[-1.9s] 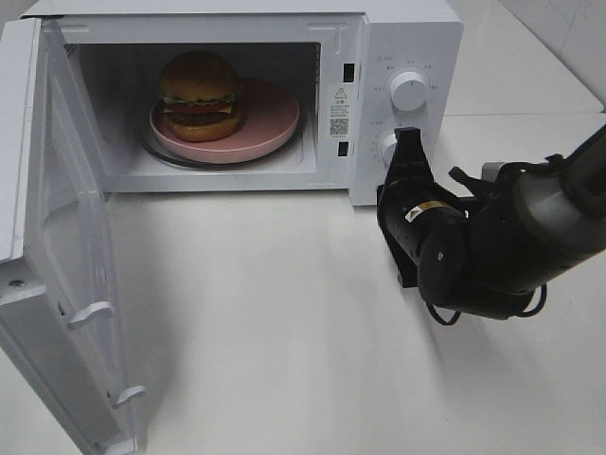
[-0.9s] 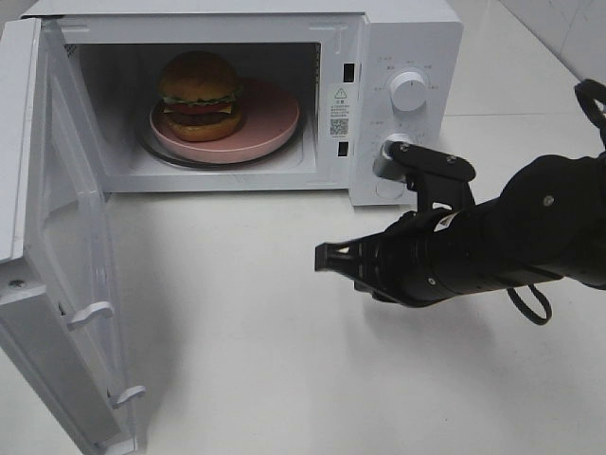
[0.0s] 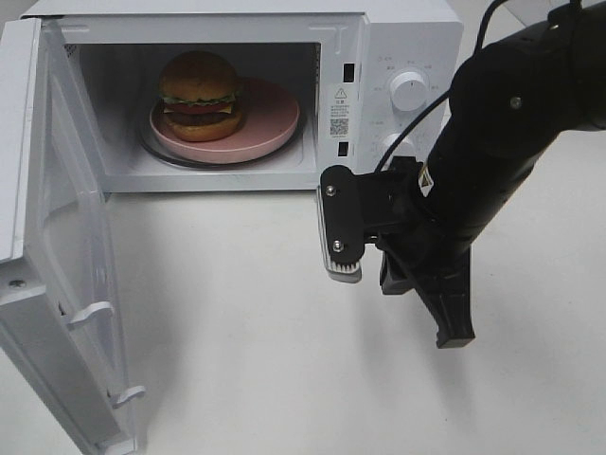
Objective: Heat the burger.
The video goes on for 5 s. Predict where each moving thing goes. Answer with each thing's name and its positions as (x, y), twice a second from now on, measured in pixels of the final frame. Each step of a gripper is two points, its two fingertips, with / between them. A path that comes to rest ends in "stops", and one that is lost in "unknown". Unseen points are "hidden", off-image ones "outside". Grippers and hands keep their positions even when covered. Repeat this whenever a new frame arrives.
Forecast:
burger: (200, 96) (200, 96) (200, 96) (200, 96) (200, 96) (200, 96) (200, 96) (196, 98) (192, 101) (170, 115) (186, 128)
pink plate: (225, 121) (225, 121) (225, 121) (225, 121) (225, 121) (225, 121) (225, 121) (222, 124) (219, 128) (203, 142) (219, 151)
right gripper: (388, 213)/(388, 282) (355, 133)/(369, 207) (331, 120)/(350, 198) (308, 107)/(331, 189) (287, 108)/(305, 186) (268, 113)/(279, 184) (248, 118)/(252, 182) (246, 128)/(249, 172) (243, 137)/(246, 161) (231, 152)/(235, 167) (248, 159)/(253, 174)

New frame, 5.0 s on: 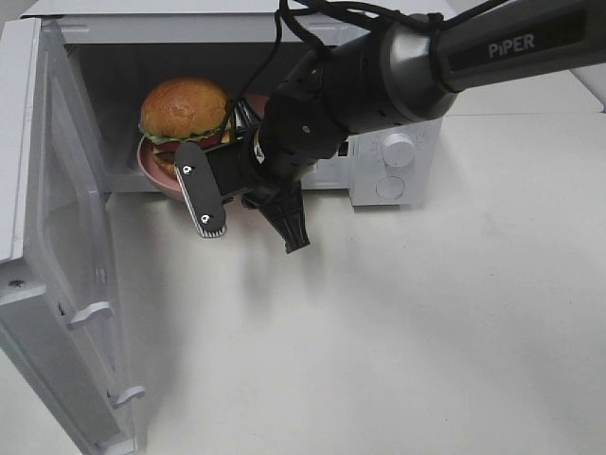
burger: (186, 128) (193, 126) (228, 146) (275, 162) (331, 177) (387, 191) hidden hidden hidden hidden hidden
pink plate: (219, 151) (224, 153) (264, 174) (312, 195) (366, 216) (420, 238) hidden hidden hidden hidden hidden
right gripper: (248, 159)/(253, 174) (262, 160)/(267, 175) (310, 181)/(314, 197) (370, 206)/(374, 222) (438, 232)/(442, 250) (507, 259)/(509, 278) outside outside outside outside outside

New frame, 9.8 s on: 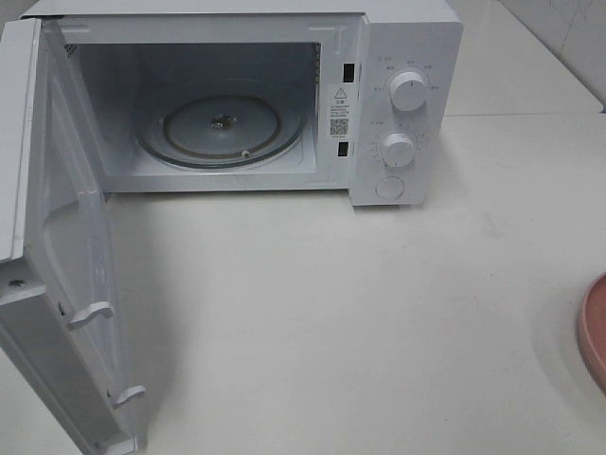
white microwave door: (59, 237) (59, 237) (59, 237) (59, 237) (59, 237) (59, 237) (59, 237) (59, 237) (108, 215) (163, 179) (192, 145)
left gripper: outside outside outside outside outside outside outside outside (78, 185)/(80, 236) (105, 163)/(111, 210) (173, 140)/(187, 180)

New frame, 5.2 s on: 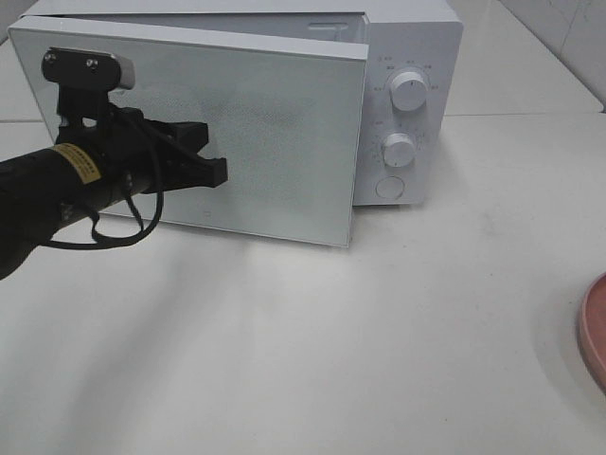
white microwave door: (197, 133) (197, 122) (197, 116) stops
left gripper: (205, 134)/(224, 172) (262, 119)/(287, 151) (302, 112)/(329, 141) (318, 109)/(348, 136) (316, 104)/(344, 132) (293, 120)/(307, 166) (270, 135)/(269, 199) outside outside outside outside

